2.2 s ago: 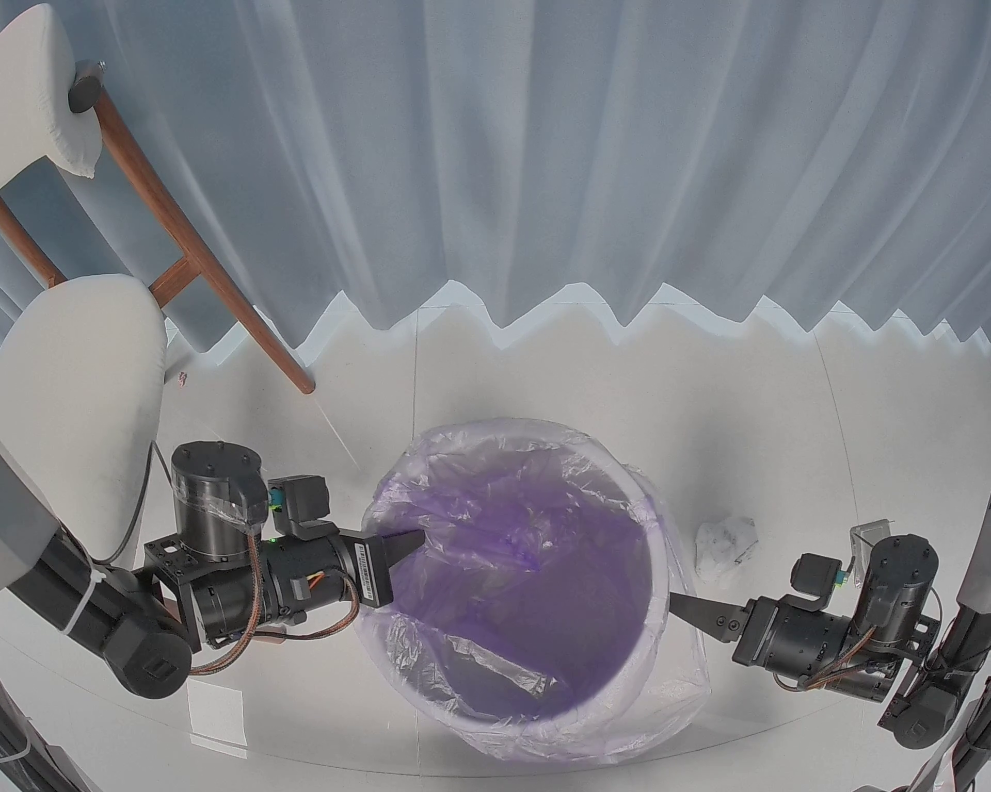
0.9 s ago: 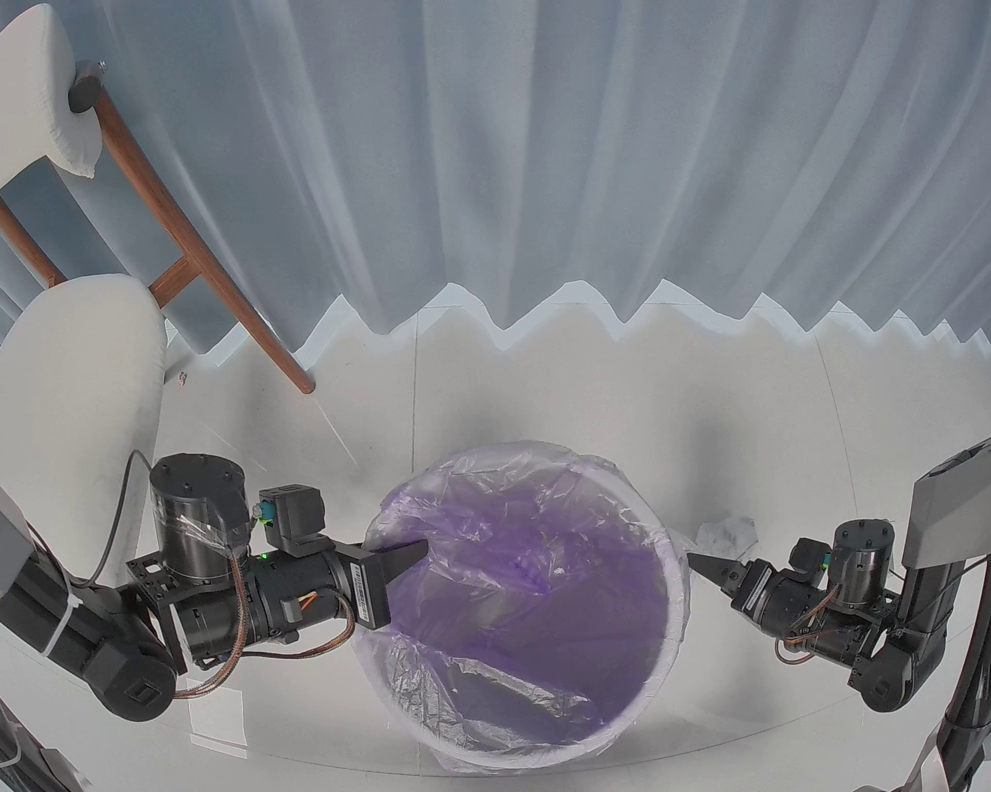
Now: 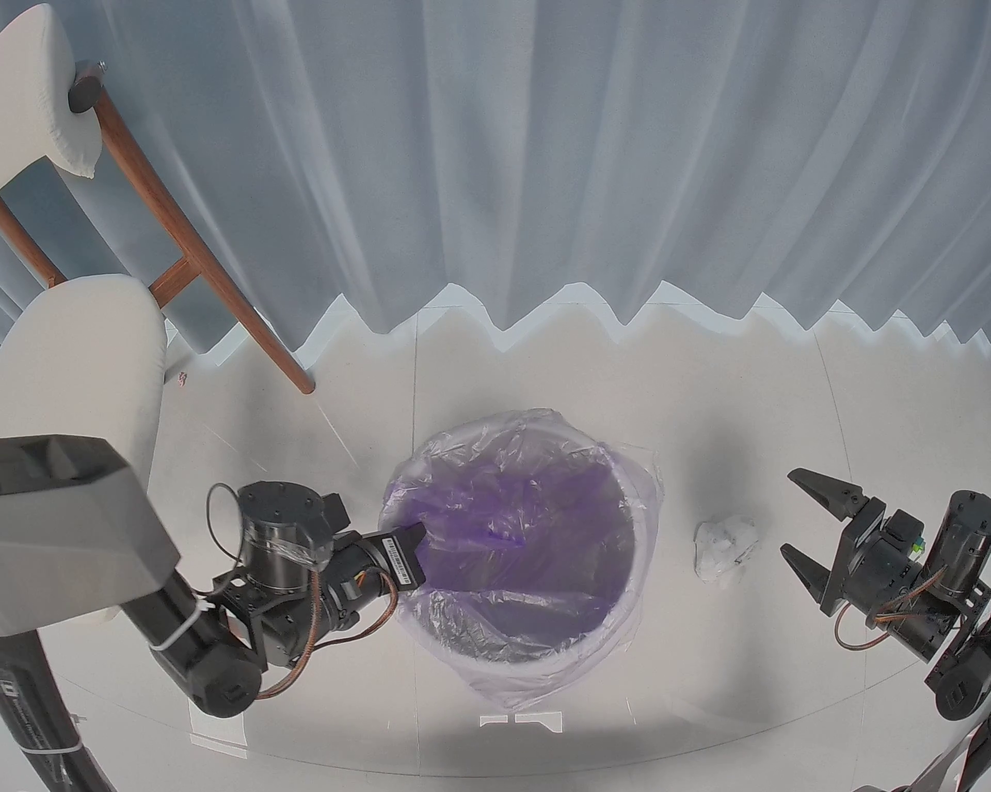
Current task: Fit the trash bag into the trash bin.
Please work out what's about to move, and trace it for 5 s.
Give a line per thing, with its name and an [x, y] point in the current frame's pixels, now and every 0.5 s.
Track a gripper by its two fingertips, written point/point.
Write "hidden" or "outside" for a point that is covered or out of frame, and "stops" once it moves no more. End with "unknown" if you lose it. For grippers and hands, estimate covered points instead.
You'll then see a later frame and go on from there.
round white trash bin: [516, 554] [520, 568] [523, 580] stops
translucent purple trash bag: [519, 555] [521, 572] [523, 585] stops
robot's left gripper: [413, 529]/[422, 528] [421, 555]/[432, 552] [393, 552]/[463, 536] [339, 515]/[411, 494] [294, 546]/[347, 527] [259, 523]/[300, 494] [256, 523]/[297, 493] stops
robot's right gripper: [793, 480]/[785, 552] [796, 483]/[794, 550] [789, 501]/[793, 566] [750, 493]/[765, 556] [577, 517]/[628, 563] [490, 550]/[553, 587] [442, 602]/[511, 633] [428, 643]/[501, 669] [442, 575]/[511, 612] [435, 545]/[503, 592] [399, 622]/[475, 662]

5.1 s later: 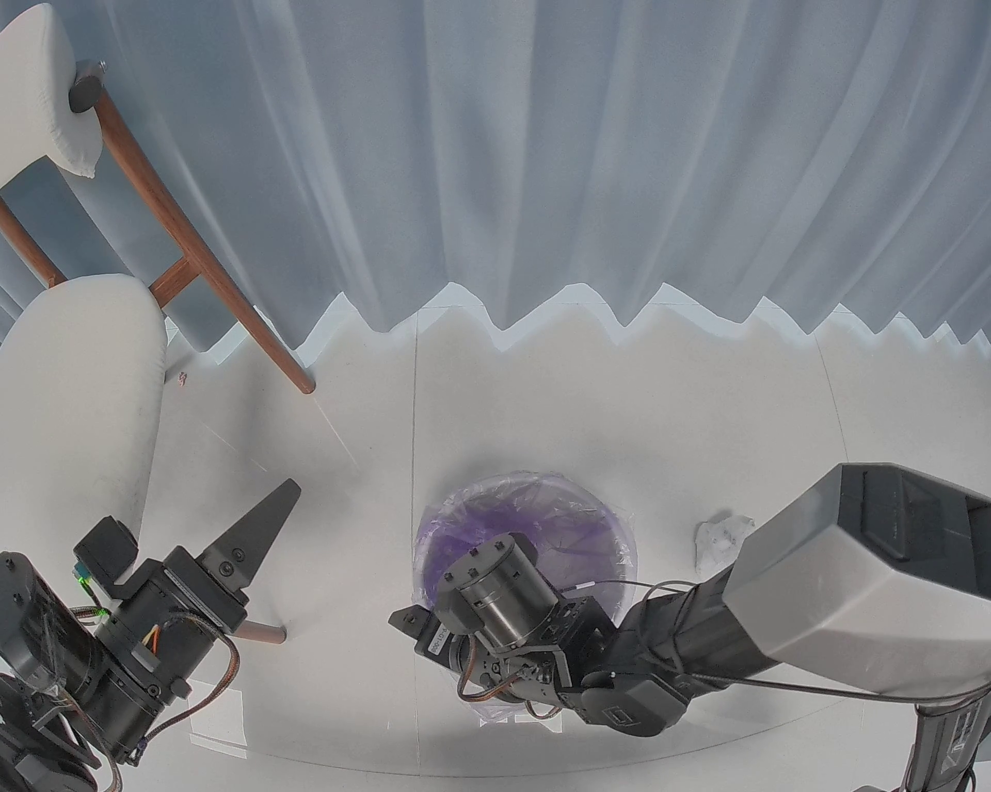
round white trash bin: [525, 582] [525, 582] [525, 582] [525, 582] [525, 582] [525, 582] [525, 582] [523, 581] [519, 579] [535, 584] [554, 591]
translucent purple trash bag: [525, 588] [525, 588] [525, 588] [525, 588] [525, 588] [525, 588] [525, 588] [523, 587] [519, 586] [533, 586] [551, 585]
robot's left gripper: [249, 523]/[291, 490] [218, 503]/[254, 463] [173, 482]/[198, 433] [147, 473]/[170, 420] [161, 504]/[197, 460] [153, 509]/[198, 476] [155, 511]/[200, 478] [145, 508]/[189, 472] [145, 509]/[189, 472] [155, 512]/[199, 478] [178, 530]/[226, 504]
robot's right gripper: [400, 620]/[476, 661] [489, 508]/[558, 566] [690, 455]/[752, 503] [805, 456]/[860, 485] [861, 512]/[912, 527] [804, 539]/[864, 539] [671, 568]/[740, 585] [566, 591]/[633, 629] [558, 601]/[613, 637] [604, 597]/[614, 599] [633, 566]/[641, 562]

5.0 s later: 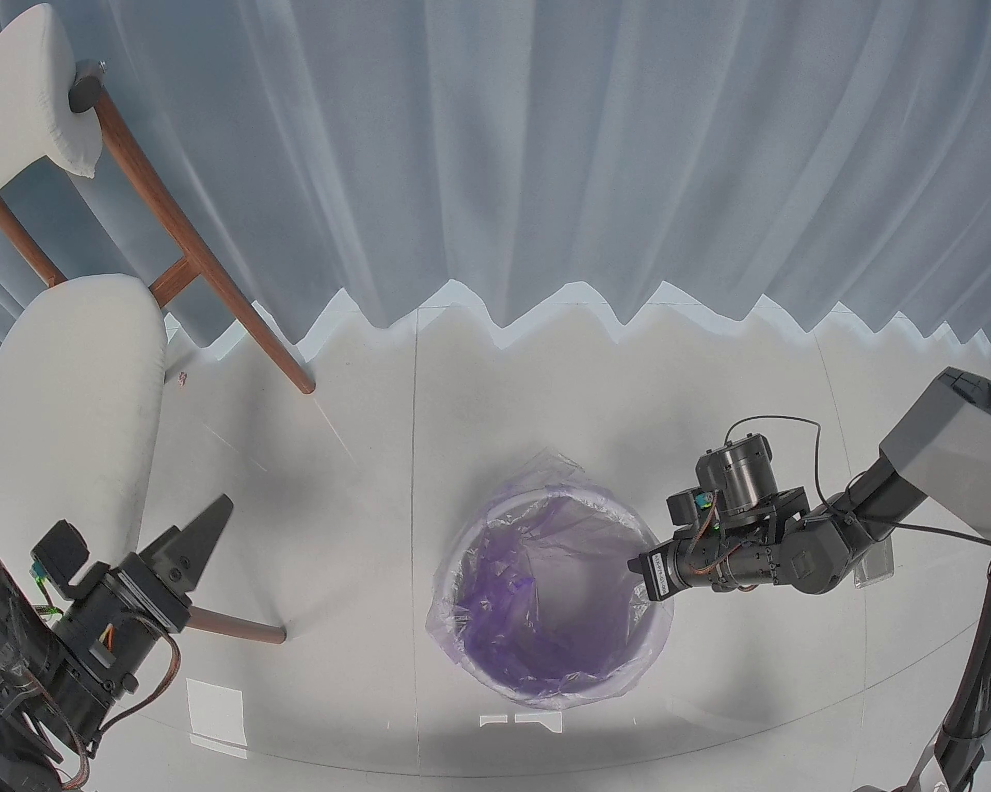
round white trash bin: [554, 591] [557, 572] [558, 569] [559, 569] [559, 569] [559, 569] [531, 575] [550, 586] [563, 588] [571, 589] [577, 603]
translucent purple trash bag: [551, 585] [555, 575] [558, 576] [559, 577] [559, 577] [559, 577] [528, 576] [535, 581] [543, 582] [550, 583] [556, 595]
robot's left gripper: [178, 530]/[226, 504] [217, 560]/[268, 551] [265, 561]/[321, 555] [348, 479]/[407, 447] [314, 505]/[369, 473] [279, 507]/[324, 464] [272, 505]/[316, 462] [282, 523]/[323, 485] [301, 605]/[348, 617] [339, 561]/[387, 559] [411, 529]/[451, 526]
robot's right gripper: [633, 566]/[641, 562] [596, 530]/[658, 518] [627, 509]/[685, 502] [664, 552]/[720, 560] [603, 611]/[659, 650] [593, 606]/[621, 633] [602, 614]/[611, 618] [626, 592]/[633, 591] [652, 577]/[658, 576] [653, 580]/[660, 579] [658, 594]/[664, 592]

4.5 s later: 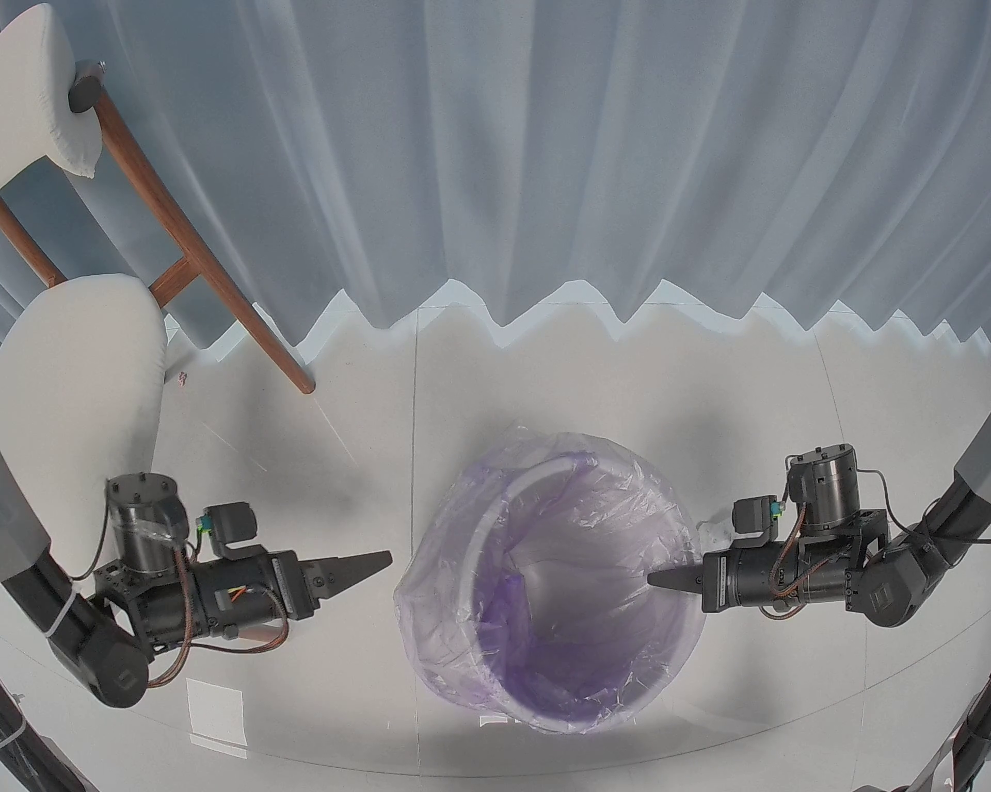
round white trash bin: [571, 589] [577, 603] [581, 611] [582, 612] [583, 613] [579, 608] [566, 593] [553, 579] [545, 577] stops
translucent purple trash bag: [550, 583] [556, 595] [560, 603] [561, 607] [563, 610] [562, 607] [556, 594] [551, 580] [545, 578] stops
robot's left gripper: [339, 561]/[387, 559] [411, 529]/[451, 526] [434, 529]/[436, 528] [402, 520]/[404, 520] [381, 527]/[427, 510] [318, 525]/[363, 504] [243, 505]/[274, 491] [203, 487]/[228, 469] [191, 493]/[220, 488] [165, 501]/[197, 514] [140, 557]/[180, 593]
robot's right gripper: [653, 580]/[660, 579] [658, 594]/[664, 592] [659, 590]/[665, 588] [659, 591]/[664, 589] [660, 597]/[666, 595] [669, 583]/[676, 583] [645, 561]/[653, 561] [632, 575]/[640, 575] [603, 553]/[668, 561] [643, 570]/[706, 575] [797, 520]/[844, 543]

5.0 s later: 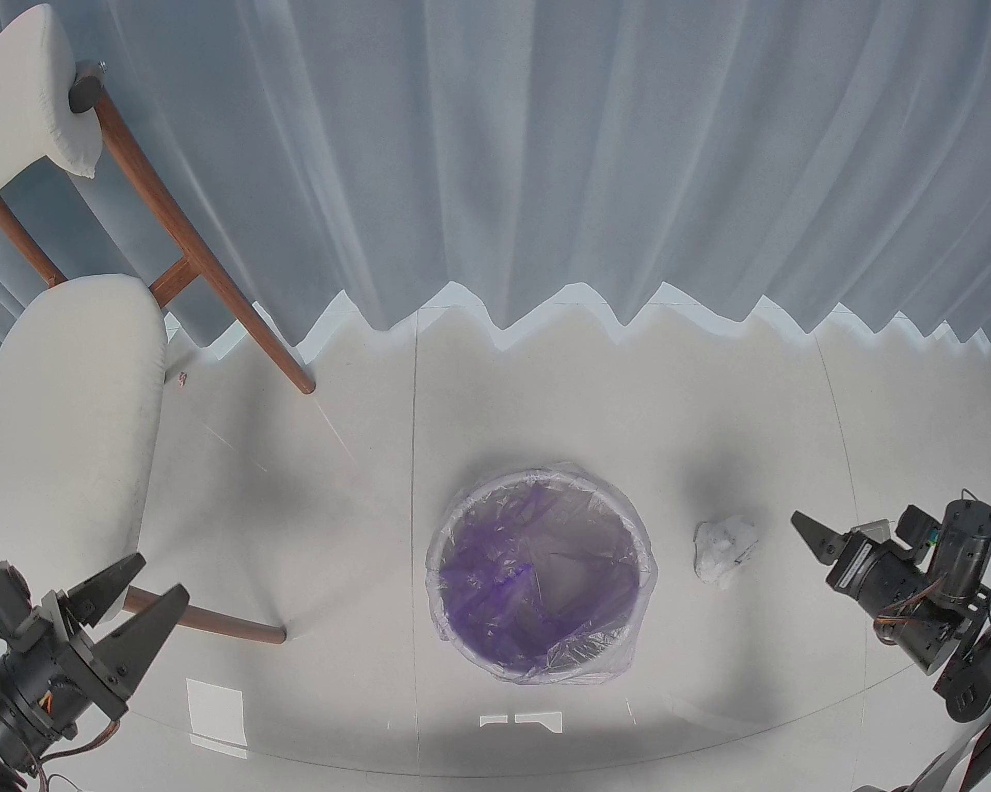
crumpled white wad of trash: [725, 548] [725, 548] [725, 548] [725, 548] [725, 548] [735, 528] [733, 487] [671, 495] [618, 526] [569, 559] [536, 579]
robot's left gripper: [140, 557]/[180, 593] [79, 585]/[124, 607] [56, 647]/[111, 664] [44, 667]/[112, 689] stops
robot's right gripper: [797, 520]/[844, 543] [840, 507]/[884, 536] [787, 502]/[838, 526] [737, 515]/[787, 532] [724, 533]/[767, 547] [748, 529]/[752, 531] [763, 472]/[767, 473] [721, 469]/[726, 468] [586, 534]/[591, 532] [565, 560]/[570, 558] [543, 556]/[606, 534]

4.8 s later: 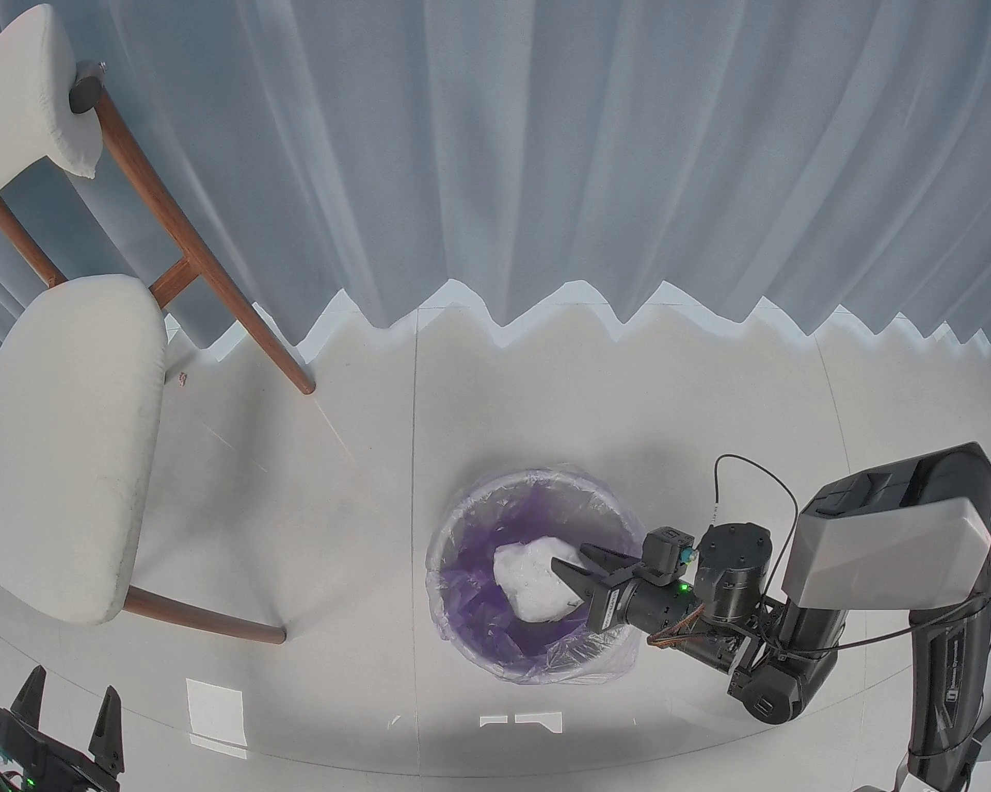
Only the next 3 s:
robot's left gripper: [44, 669]/[113, 691] [44, 669]/[113, 691] [44, 669]/[112, 691] [43, 669]/[112, 691] [43, 668]/[112, 690] [44, 669]/[113, 691] [69, 672]/[142, 717]
robot's right gripper: [558, 563]/[585, 553] [598, 490]/[661, 477] [817, 426]/[868, 433] [920, 570]/[967, 548] [925, 666]/[979, 629] [933, 663]/[986, 628] [933, 663]/[985, 628]

